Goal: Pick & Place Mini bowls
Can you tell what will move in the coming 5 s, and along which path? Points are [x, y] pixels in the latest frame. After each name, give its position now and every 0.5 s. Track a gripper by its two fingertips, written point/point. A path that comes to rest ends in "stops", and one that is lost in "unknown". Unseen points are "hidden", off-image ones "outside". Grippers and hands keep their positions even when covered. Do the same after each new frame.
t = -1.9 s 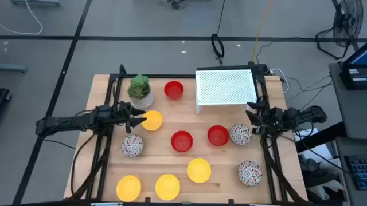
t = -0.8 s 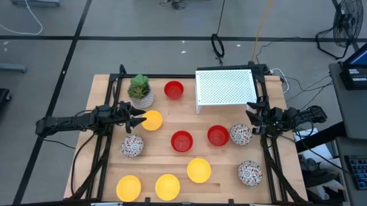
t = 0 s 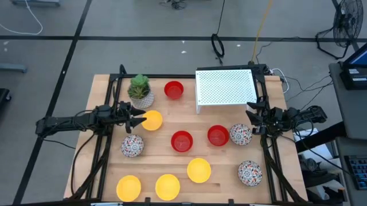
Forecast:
robot's right gripper: [246, 111]/[247, 104] [246, 111]/[247, 104] [246, 111]/[247, 104] [246, 111]/[247, 104] [247, 111]/[246, 104] [238, 117]/[236, 112] [231, 123]/[231, 117] [228, 127]/[228, 122] [228, 134]/[228, 129] [234, 152]/[235, 146] [234, 153]/[233, 147]

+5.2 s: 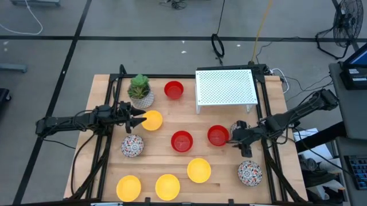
floral patterned bowl: [241, 133] [241, 132] [239, 128] [233, 127] [227, 125] [230, 107] [238, 91] hidden hidden [228, 76] [227, 76]
robot's right gripper: [232, 146]/[231, 140] [235, 143]/[236, 137] [236, 139]/[236, 139] [237, 141]/[237, 141] [227, 141]/[227, 141] [226, 114]/[226, 114] [235, 95]/[235, 95] [239, 83]/[239, 83] [228, 84]/[228, 84] [222, 85]/[222, 85] [220, 85]/[222, 82]

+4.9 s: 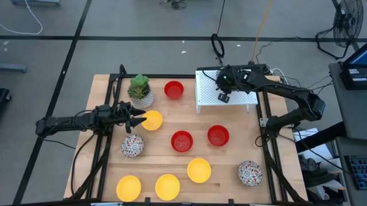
floral patterned bowl: [250, 173] [250, 173] [250, 173] [250, 173] [250, 173] [241, 166] [230, 157] [220, 147] [215, 103] [222, 74] [227, 70]
robot's right gripper: [221, 85]/[222, 83] [222, 89]/[225, 83] [236, 142]/[236, 135] [246, 163]/[244, 156] [245, 167]/[242, 162] [242, 167]/[242, 167] [237, 174]/[237, 174] [219, 139]/[219, 139] [219, 88]/[219, 88] [229, 64]/[229, 64] [238, 61]/[238, 61]

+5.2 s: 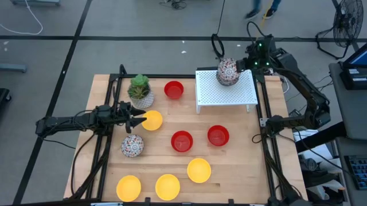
red bowl: [218, 136] [218, 136] [218, 136] [218, 136] [218, 136] [218, 136] [218, 136] [218, 136] [217, 135] [212, 130] [210, 127]
robot's right gripper: [237, 63]/[237, 63] [237, 66]/[237, 66] [234, 68]/[235, 68] [235, 66]/[236, 66] [234, 61]/[237, 60] [233, 95]/[233, 93] [225, 136]/[224, 134] [223, 147]/[221, 144] [228, 150]/[225, 145] [226, 150]/[223, 145] [213, 140]/[211, 135]

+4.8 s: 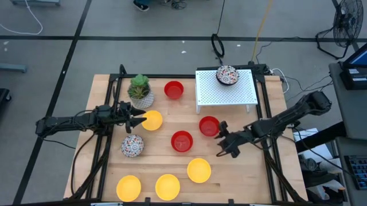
red bowl: [209, 126] [211, 127] [213, 128] [224, 115] [241, 98] [247, 92] stops
robot's left gripper: [146, 112]/[147, 118] [146, 112]/[147, 118] [146, 112]/[147, 118] [146, 112]/[147, 118] [146, 112]/[147, 118] [146, 112]/[147, 118] [146, 112]/[147, 118] [146, 112]/[147, 118] [144, 105]/[144, 111] [143, 105]/[142, 112] [145, 106]/[146, 111]
robot's right gripper: [216, 144]/[214, 139] [213, 137]/[211, 132] [213, 136]/[213, 136] [221, 129]/[221, 129] [241, 107]/[241, 107] [241, 101]/[241, 101] [242, 100]/[243, 98] [236, 97]/[238, 93] [229, 91]/[230, 87] [227, 90]/[228, 85] [224, 90]/[225, 85]

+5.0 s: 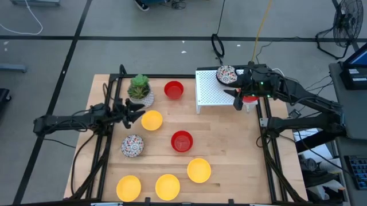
yellow bowl: [152, 120] [152, 120] [152, 120] [152, 120] [153, 122] [155, 123] [159, 124] [175, 121] [178, 125] [180, 132] [182, 134]
robot's left gripper: [145, 106]/[146, 111] [153, 111]/[154, 118] [163, 117]/[164, 125] [167, 121]/[169, 129] [159, 127]/[162, 134] [159, 131]/[161, 136] [165, 133]/[165, 134] [179, 132]/[179, 132] [180, 137]/[180, 137] [181, 142]/[181, 142] [181, 141]/[180, 142]
robot's right gripper: [224, 90]/[225, 85] [223, 90]/[225, 86] [223, 90]/[225, 86] [222, 95]/[224, 91] [222, 95]/[224, 91] [222, 95]/[223, 91] [217, 101]/[217, 96] [199, 120]/[198, 111] [189, 128]/[185, 119] [188, 139]/[183, 132] [189, 142]/[187, 140]

